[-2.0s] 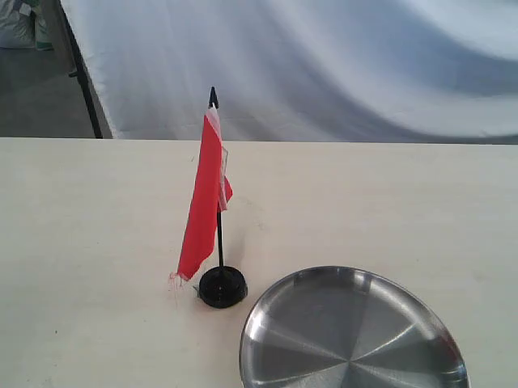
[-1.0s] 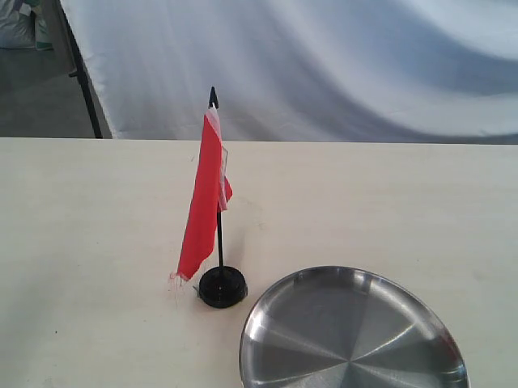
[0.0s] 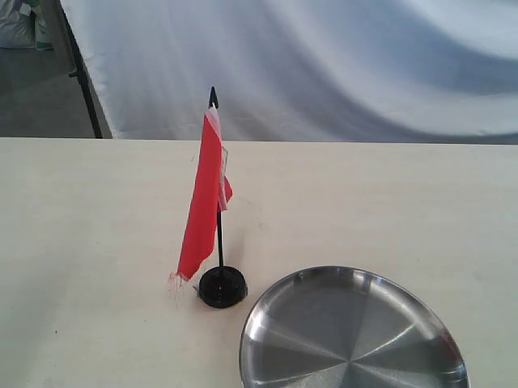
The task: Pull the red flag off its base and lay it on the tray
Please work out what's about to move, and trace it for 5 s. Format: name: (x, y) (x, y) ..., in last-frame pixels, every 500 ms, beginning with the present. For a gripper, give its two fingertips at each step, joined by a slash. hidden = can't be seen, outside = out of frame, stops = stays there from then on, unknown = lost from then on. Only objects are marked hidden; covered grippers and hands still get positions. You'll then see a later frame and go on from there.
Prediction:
red flag on black pole: (207, 196) (207, 196) (207, 196) (207, 196) (207, 196) (207, 196) (208, 196) (207, 197) (207, 197) (207, 195) (216, 185)
robot's left gripper: outside outside outside (60, 117)/(60, 117) (160, 165)/(160, 165) (151, 181)/(189, 206) (202, 178)/(247, 208) (197, 203)/(231, 228) (213, 216)/(214, 217) (213, 216)/(214, 217) (193, 202)/(231, 228)

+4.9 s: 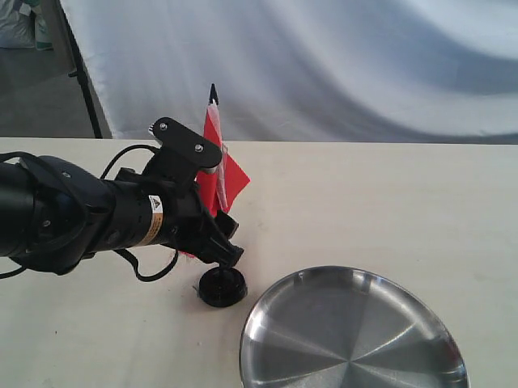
red flag on black pole: (214, 184) (226, 185) (237, 169) (249, 111) (301, 153) (345, 225) (341, 242) (327, 268) (334, 290) (339, 308) (340, 311)
robot's left gripper: (192, 201)/(233, 230) (208, 197)/(236, 216) (232, 222)/(233, 223) (237, 137)/(239, 138) (339, 197)/(341, 197) (390, 246)/(391, 246) (375, 256)/(376, 256) (357, 281)/(358, 280) (351, 305)/(376, 287) (385, 354)/(418, 339) (438, 297)/(439, 297)

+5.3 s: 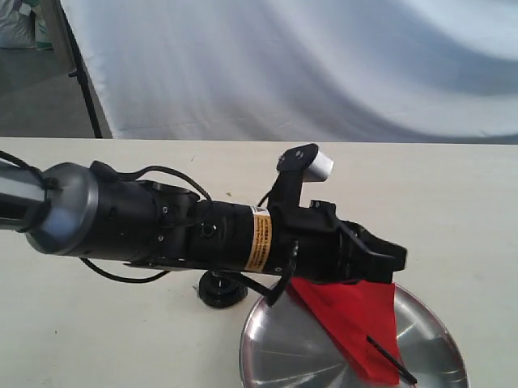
robot's left gripper: (402, 256)/(402, 256) (283, 245)/(284, 245) (260, 148)/(261, 148) (147, 167)/(147, 167) (48, 291)/(48, 291) (50, 307)/(50, 307) outside outside outside outside outside

